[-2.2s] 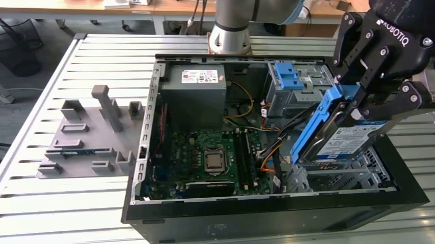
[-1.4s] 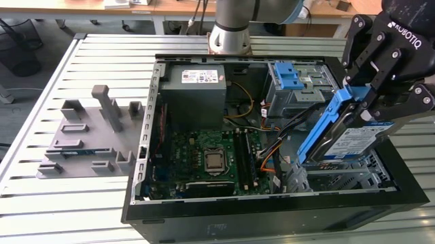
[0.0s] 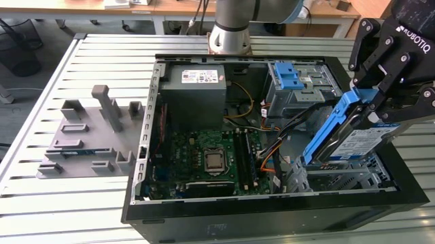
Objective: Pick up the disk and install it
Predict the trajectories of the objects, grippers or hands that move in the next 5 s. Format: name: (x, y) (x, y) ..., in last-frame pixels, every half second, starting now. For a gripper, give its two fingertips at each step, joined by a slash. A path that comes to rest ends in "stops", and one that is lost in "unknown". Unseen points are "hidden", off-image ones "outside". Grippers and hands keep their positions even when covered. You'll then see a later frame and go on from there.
hard disk in blue caddy: (366, 132) (365, 133) (364, 135) (362, 136) (361, 138) (360, 139) (358, 140) (357, 142) (355, 144) (354, 145) (352, 147)
gripper: (349, 108)/(359, 125) (349, 109)/(358, 126) (348, 110)/(357, 127) (347, 112)/(356, 129) (346, 113)/(355, 130) (345, 115)/(354, 131) (344, 116)/(352, 132) (342, 118)/(351, 134) (341, 119)/(349, 136) (340, 121)/(348, 137) (339, 123)/(346, 139)

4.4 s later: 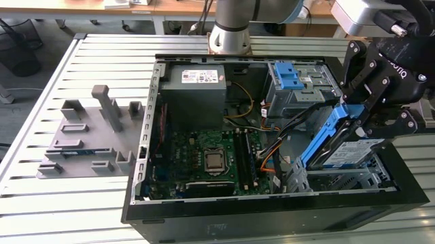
hard disk in blue caddy: (354, 145) (352, 147) (351, 148) (349, 150) (348, 151) (346, 153) (344, 155) (343, 157) (341, 158) (340, 160) (338, 161)
gripper: (340, 121)/(348, 137) (339, 123)/(347, 139) (338, 124)/(345, 140) (336, 126)/(344, 142) (335, 128)/(342, 144) (333, 130)/(341, 145) (332, 131)/(339, 147) (331, 133)/(338, 149) (330, 135)/(336, 150) (328, 136)/(335, 152) (327, 138)/(334, 153)

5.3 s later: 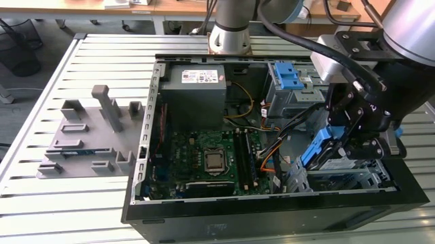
hard disk in blue caddy: (337, 162) (336, 164) (334, 165) (333, 167) (331, 168) (330, 169) (329, 170) (325, 174) (319, 180) stops
gripper: (327, 139)/(333, 154) (325, 140)/(332, 155) (324, 142)/(330, 157) (323, 143)/(329, 158) (322, 145)/(327, 160) (320, 146)/(326, 161) (320, 147)/(325, 162) (320, 147)/(325, 162) (319, 145)/(326, 164) (319, 143)/(327, 165) (320, 149)/(324, 160)

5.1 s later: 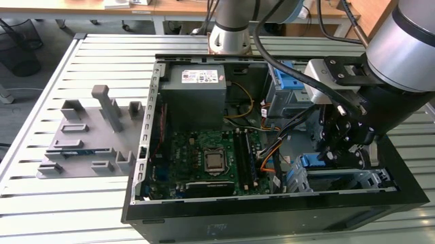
gripper: (320, 149)/(324, 160) (322, 154)/(322, 155) (322, 154)/(322, 155) (322, 155)/(322, 155) (322, 155)/(322, 155) (323, 155)/(323, 155) (328, 154)/(328, 155) (331, 154)/(331, 154) (331, 153)/(332, 154) (333, 152)/(334, 152) (339, 151)/(340, 152)

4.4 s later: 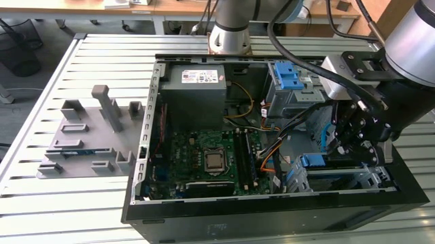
gripper: (333, 152)/(333, 152) (338, 151)/(338, 152) (344, 151)/(344, 151) (346, 149)/(346, 149) (349, 146)/(349, 146) (353, 145)/(353, 145) (355, 143)/(356, 144) (358, 141)/(358, 141) (360, 138)/(360, 138) (361, 134)/(361, 134) (361, 133)/(361, 133)

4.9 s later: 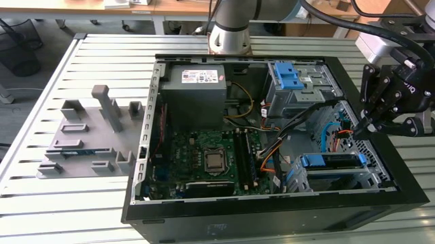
gripper: (361, 132)/(361, 133) (361, 132)/(362, 133) (359, 129)/(363, 136) (360, 130)/(363, 137) (361, 131)/(365, 138) (361, 132)/(366, 141) (360, 131)/(367, 141) (358, 130)/(365, 140) (356, 128)/(362, 138) stops

